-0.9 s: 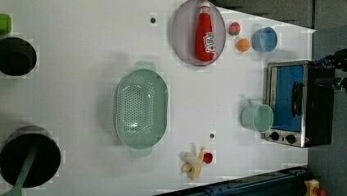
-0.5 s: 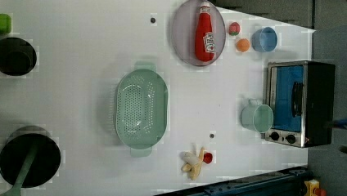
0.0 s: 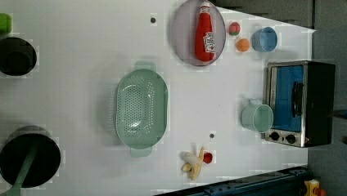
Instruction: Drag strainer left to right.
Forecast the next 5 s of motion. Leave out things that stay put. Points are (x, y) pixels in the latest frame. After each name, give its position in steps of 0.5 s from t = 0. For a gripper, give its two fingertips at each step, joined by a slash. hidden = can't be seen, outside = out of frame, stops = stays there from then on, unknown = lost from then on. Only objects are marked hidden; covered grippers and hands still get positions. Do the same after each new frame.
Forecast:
green oval strainer: (142, 109) (142, 109) (142, 109) (142, 109) (144, 108) (148, 107) (160, 103) (175, 99) (198, 103) (212, 106) (234, 104)
black robot gripper: (329, 113)/(342, 139) (222, 120)/(238, 146) (156, 115)/(169, 142) (139, 106)/(147, 133) (143, 99)/(147, 125) (150, 92)/(153, 118) (162, 88)/(162, 113) (176, 87)/(176, 110) (194, 92)/(194, 114) (209, 92)/(210, 114) (233, 91)/(233, 112)

